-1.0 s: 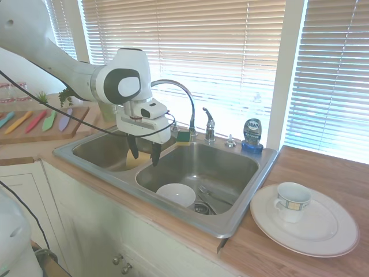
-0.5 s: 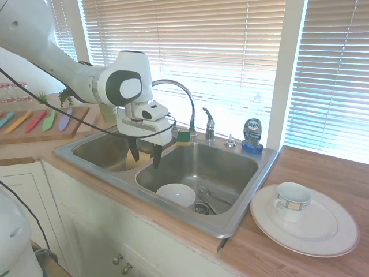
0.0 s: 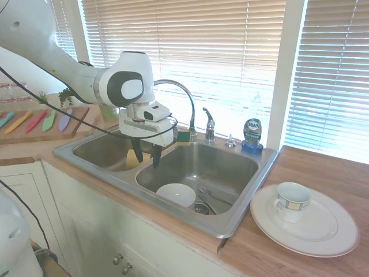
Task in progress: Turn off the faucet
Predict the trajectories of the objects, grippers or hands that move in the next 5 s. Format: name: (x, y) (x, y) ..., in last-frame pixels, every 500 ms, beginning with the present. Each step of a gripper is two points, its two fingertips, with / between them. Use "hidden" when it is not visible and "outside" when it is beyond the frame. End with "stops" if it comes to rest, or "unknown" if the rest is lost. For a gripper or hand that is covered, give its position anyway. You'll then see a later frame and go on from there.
robot gripper with black fingers: (141, 162)/(155, 167) (144, 163)/(151, 166) (149, 162)/(151, 163) (160, 150)/(162, 150) (182, 130)/(184, 131) (196, 112)/(198, 112) (205, 105)/(208, 106) (208, 109)/(210, 109) (206, 112)/(209, 113) (205, 117)/(207, 117) (203, 123)/(205, 123)

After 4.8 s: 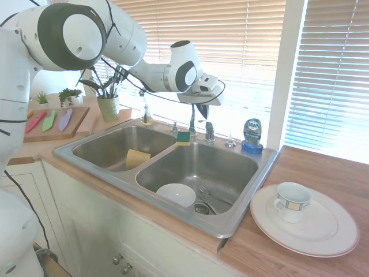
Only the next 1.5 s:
robot gripper with black fingers: (205, 119)/(207, 119) (201, 128)/(203, 128) (181, 139)/(183, 139) (169, 145)/(171, 145)

